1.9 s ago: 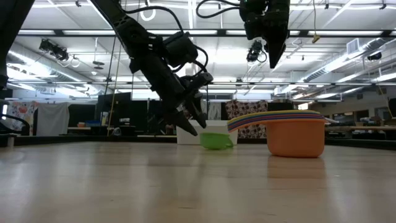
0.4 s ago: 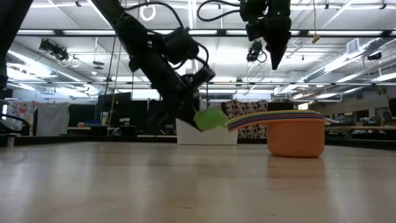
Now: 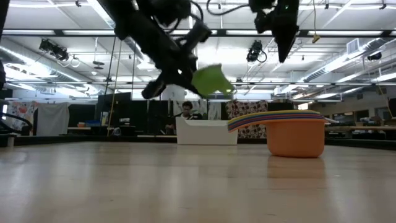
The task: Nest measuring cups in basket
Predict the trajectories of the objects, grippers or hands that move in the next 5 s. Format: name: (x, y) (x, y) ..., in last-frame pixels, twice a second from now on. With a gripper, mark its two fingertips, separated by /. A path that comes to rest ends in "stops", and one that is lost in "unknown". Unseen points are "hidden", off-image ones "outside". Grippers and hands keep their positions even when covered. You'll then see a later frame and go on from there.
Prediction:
green measuring cup: (212, 81) (244, 32) (294, 41) (295, 73) (296, 98) (299, 98) (302, 98) (302, 98) (300, 99) (299, 99) (296, 98)
robot's left gripper: (206, 95)/(207, 94) (237, 49)/(238, 48) (282, 56)/(283, 55) (290, 101)/(291, 100) (282, 112)/(283, 111) (279, 118)/(281, 117) (279, 120)/(284, 117) (286, 117)/(292, 114) (278, 120)/(282, 118) (283, 118)/(287, 116) (279, 118)/(281, 118)
robot's right gripper: (280, 62)/(281, 64) (286, 25)/(286, 27) (303, 5)/(303, 8) outside outside outside outside outside stops

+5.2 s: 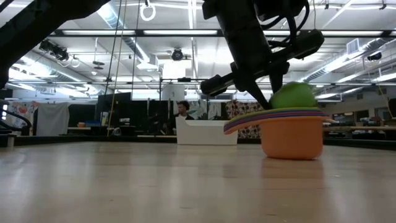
green measuring cup: (294, 98) (289, 98) (291, 105) (294, 111) (295, 113) (295, 113) (295, 113) (296, 113) (297, 113) (291, 113) (289, 112)
robot's left gripper: (276, 120)/(282, 117) (274, 120)/(286, 115) (269, 105)/(280, 100) (250, 99)/(261, 95) (211, 69)/(223, 65) (200, 106)/(211, 105) (211, 139)/(222, 139) (226, 136)/(236, 135) (228, 136)/(237, 135) (243, 133)/(253, 131) (250, 130)/(258, 128)
robot's right gripper: outside outside outside outside (320, 2)/(315, 14) (320, 53)/(317, 65) (356, 68)/(350, 84) (376, 85)/(367, 104) (380, 95)/(368, 116) (336, 114)/(327, 128) (327, 112)/(314, 123)

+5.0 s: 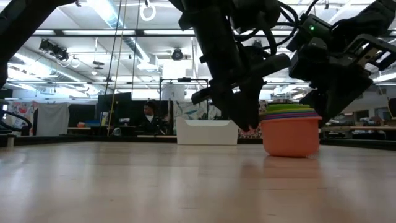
green measuring cup: (289, 112) (294, 113) (283, 111) (270, 108) (280, 111) (291, 114) stops
stack of nested measuring cups with orange outer cup: (290, 132) (294, 133) (284, 130) (273, 127) (281, 129) (291, 134) stops
robot's left gripper: (250, 130)/(259, 128) (251, 130)/(259, 128) (250, 130)/(257, 129) (253, 127)/(259, 126) (256, 126)/(262, 125) (238, 134)/(244, 134) (234, 135)/(240, 135) (235, 134)/(241, 134) (234, 134)/(241, 134) (216, 132)/(222, 134) (160, 89)/(164, 93)
robot's right gripper: (327, 112)/(315, 124) (353, 108)/(337, 122) (343, 132)/(330, 140) (302, 115)/(290, 121) (309, 118)/(297, 125) (325, 144)/(315, 146) (313, 127)/(305, 127) (318, 134)/(310, 133) (321, 156)/(312, 153) (314, 150)/(313, 150) (310, 119)/(311, 119)

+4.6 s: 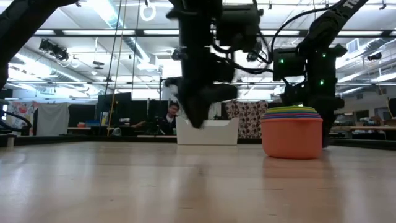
small purple measuring cup: hidden hidden (296, 56) (289, 81) (286, 95) (288, 99) (283, 109) stops
robot's left gripper: (196, 127)/(201, 129) (159, 79)/(162, 83) (156, 50)/(158, 54) (146, 43)/(149, 48) (146, 43)/(149, 47) (147, 42)/(149, 46) (147, 41)/(149, 45) (143, 41)/(145, 46) (141, 51)/(143, 55) (143, 62)/(145, 65) (153, 62)/(155, 66)
robot's right gripper: (319, 147)/(319, 147) (303, 106)/(303, 107) (289, 54)/(290, 54) (277, 85)/(279, 85) (283, 98)/(285, 98) (278, 98)/(284, 97) (274, 97)/(284, 98) (251, 60)/(258, 61) (289, 80)/(291, 80) (299, 56)/(301, 59) outside

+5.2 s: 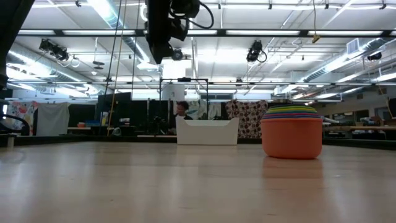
robot's left gripper: (157, 62)/(158, 65) (169, 64)/(171, 67) (178, 71)/(180, 72) (192, 73)/(196, 68) (233, 66)/(236, 58) (236, 65)/(238, 61) (242, 91)/(252, 76) (244, 117)/(256, 103) (245, 116)/(256, 102) (244, 116)/(258, 100) (248, 123)/(262, 107)
robot's right gripper: outside outside outside outside outside outside outside outside outside outside outside/(318, 4)

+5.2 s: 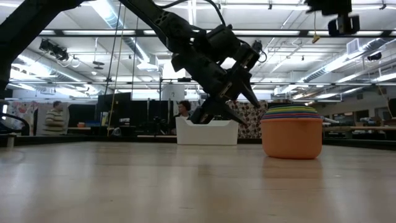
green measuring cup: (291, 114) (291, 114) (296, 114) (304, 113) stops
stack of nested measuring cups with orange outer cup: (291, 134) (291, 134) (296, 134) (304, 134) stops
small purple measuring cup: (283, 109) (283, 109) (281, 112) (275, 125) (260, 146) (253, 146) stops
robot's left gripper: (248, 123)/(261, 107) (251, 122)/(264, 106) (258, 136)/(271, 120) (261, 131)/(273, 115) (261, 131)/(273, 114) (249, 130)/(260, 114) (245, 121)/(254, 104) (242, 127)/(251, 113) (238, 101)/(241, 93) (218, 102)/(218, 102) (234, 94)/(236, 92)
robot's right gripper: (305, 2)/(307, 10) (295, 63)/(298, 70) (302, 91)/(306, 98) (297, 85)/(301, 93) (298, 82)/(300, 90) (288, 88)/(291, 95) (285, 86)/(288, 93) (281, 82)/(283, 89) (280, 77)/(282, 84) (281, 70)/(282, 76) (281, 67)/(281, 74)

